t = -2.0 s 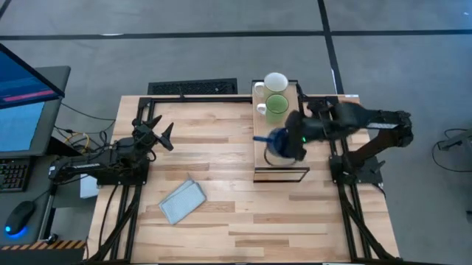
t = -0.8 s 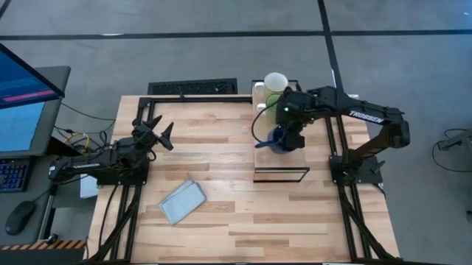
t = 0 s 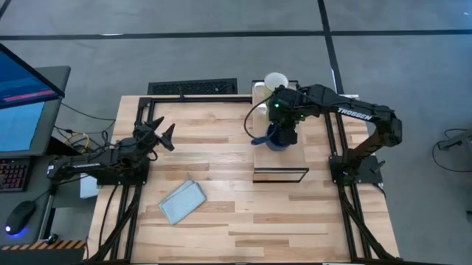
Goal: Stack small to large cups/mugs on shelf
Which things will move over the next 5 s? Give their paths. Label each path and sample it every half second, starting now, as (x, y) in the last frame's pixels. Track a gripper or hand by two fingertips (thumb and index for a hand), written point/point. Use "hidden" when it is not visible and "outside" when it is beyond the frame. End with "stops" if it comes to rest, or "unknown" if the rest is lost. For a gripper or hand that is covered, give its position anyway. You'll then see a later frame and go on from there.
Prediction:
robot's right gripper: (281, 123)/(281, 120) (282, 122)/(283, 114) (281, 122)/(282, 116) (281, 120)/(281, 118) (280, 120)/(280, 118) (280, 121)/(280, 118) (280, 123)/(280, 118) (281, 124)/(281, 112) (296, 109)/(299, 95) (311, 101)/(318, 87) (319, 100)/(329, 90)

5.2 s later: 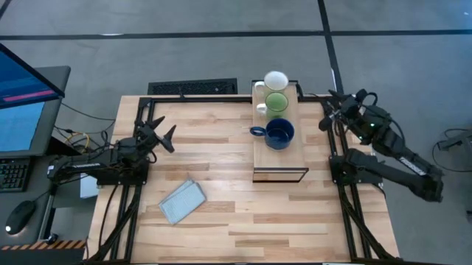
robot's right gripper: (320, 99)/(330, 91) (330, 100)/(341, 96) (326, 103)/(337, 98) (321, 104)/(331, 99) stops

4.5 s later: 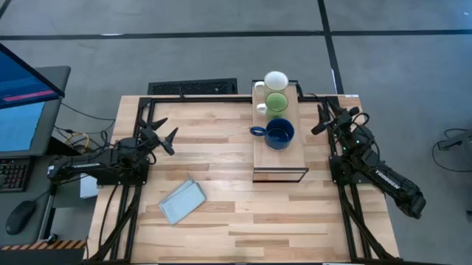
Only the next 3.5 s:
human hand: outside outside outside outside (0, 242)/(6, 232) (1, 223)/(12, 214) stops

